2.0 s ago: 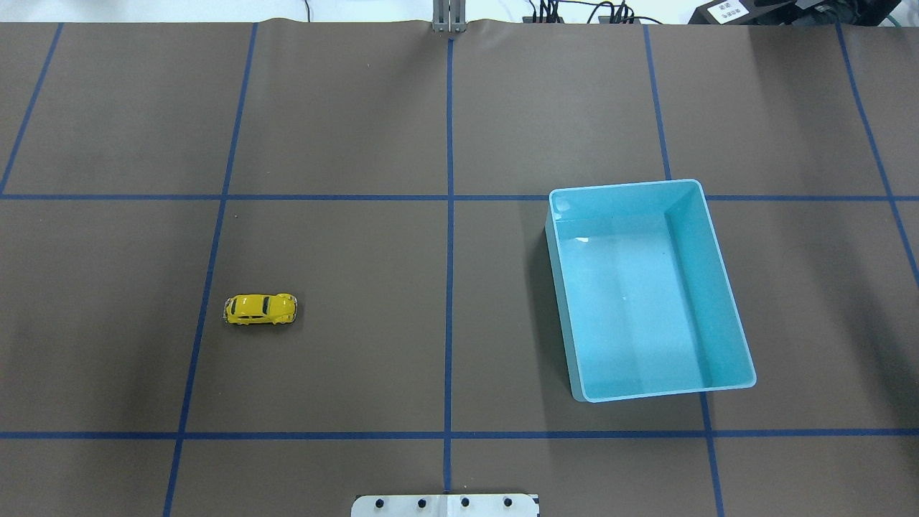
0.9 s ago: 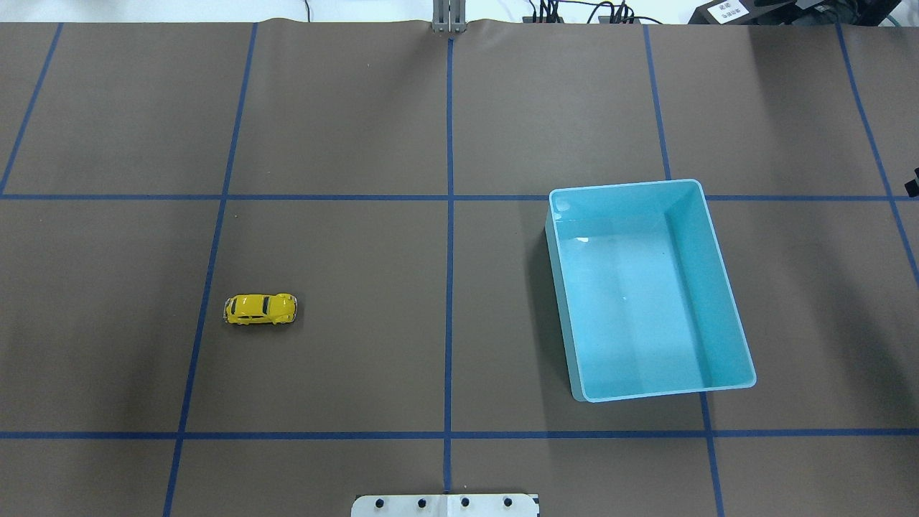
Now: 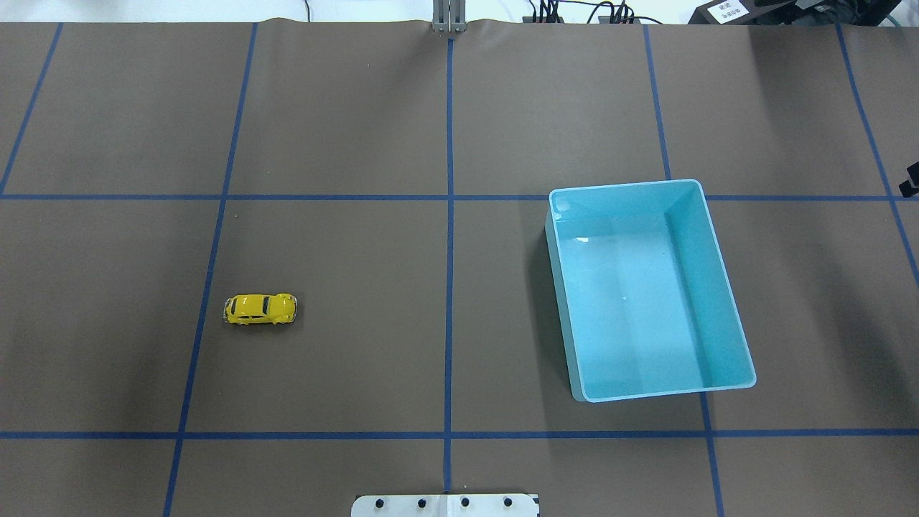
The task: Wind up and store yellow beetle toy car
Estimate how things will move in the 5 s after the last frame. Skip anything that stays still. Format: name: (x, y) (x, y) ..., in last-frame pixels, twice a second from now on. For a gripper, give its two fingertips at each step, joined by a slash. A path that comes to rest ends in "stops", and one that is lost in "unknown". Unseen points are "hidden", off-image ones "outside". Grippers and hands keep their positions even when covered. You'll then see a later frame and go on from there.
robot's left gripper: outside outside outside outside outside outside/(7, 212) (131, 192)/(155, 247) (246, 247)/(247, 307) (277, 296)/(274, 353) (283, 298)/(280, 351) (279, 284)/(277, 337)
robot's right gripper: (908, 191)/outside (894, 168)/outside stops

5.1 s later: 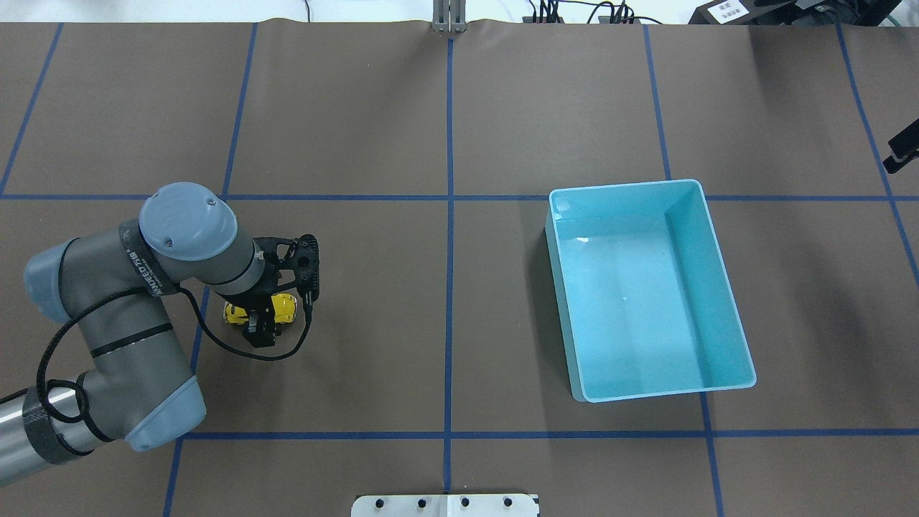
yellow beetle toy car: (260, 309) (260, 309) (260, 309) (260, 307) (259, 302) (260, 297) (267, 294) (267, 295) (267, 296) (265, 297) (240, 296)
robot's left gripper: (278, 281)/(277, 333) (278, 280)/(277, 331) (279, 282)/(278, 333) (281, 283)/(280, 331) (282, 291)/(282, 318) (286, 276)/(286, 303) (293, 278)/(292, 306) (299, 283)/(297, 310) (301, 284)/(299, 311) (289, 283)/(287, 310) (265, 284)/(263, 311)

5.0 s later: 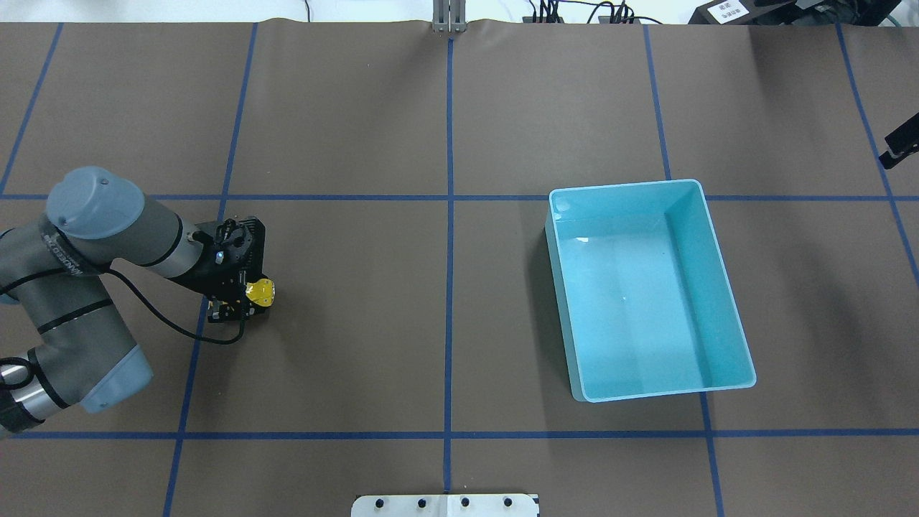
yellow beetle toy car: (240, 296) (229, 298) (219, 299) (208, 299) (203, 299) (192, 301) (210, 301) (295, 295) (393, 288) (469, 281) (498, 279)
robot's left gripper: (266, 284)/(263, 311) (255, 286)/(252, 313) (244, 285)/(241, 313) (233, 286)/(230, 313) (227, 288)/(224, 314) (210, 289)/(207, 316) (205, 291)/(202, 318) (199, 280)/(192, 328) (198, 278)/(191, 328) (167, 260)/(173, 307) (90, 228)/(110, 269)
robot's right gripper: (890, 164)/outside (886, 164)/outside (885, 165)/outside (884, 165)/outside (881, 165)/outside (880, 166)/outside (879, 166)/outside (879, 166)/outside (879, 166)/outside (879, 166)/outside (863, 155)/(918, 143)

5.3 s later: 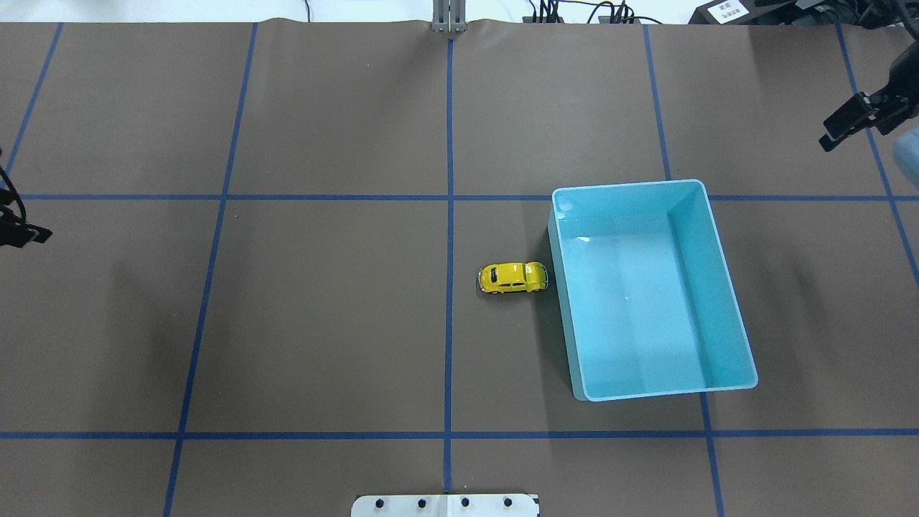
robot's left gripper: (24, 204)/(55, 239) outside outside outside outside outside outside outside stops
robot's right gripper: (831, 147)/(884, 132) (735, 162)/(780, 137) (640, 223)/(674, 185) (576, 248)/(603, 201) (532, 296)/(547, 242) (523, 318)/(524, 262) (519, 309)/(518, 256) (518, 308)/(518, 256) (521, 308)/(520, 257) (515, 296)/(515, 267) (502, 290)/(502, 263)

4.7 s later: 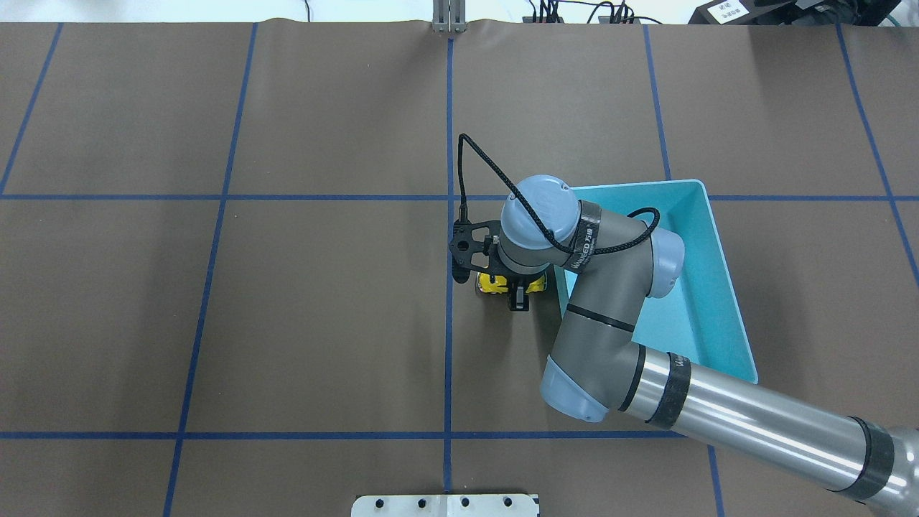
yellow beetle toy car: (511, 279) (504, 261) (557, 233) (621, 236) (640, 256) (632, 267) (624, 277) stops
robot's right gripper: (512, 295)/(512, 269) (495, 279)/(496, 250) (557, 251)/(558, 222) (629, 255)/(626, 228) (647, 274)/(643, 248) (634, 286)/(630, 261) (631, 294)/(626, 264) (644, 277)/(638, 226) (812, 192)/(826, 144) outside outside

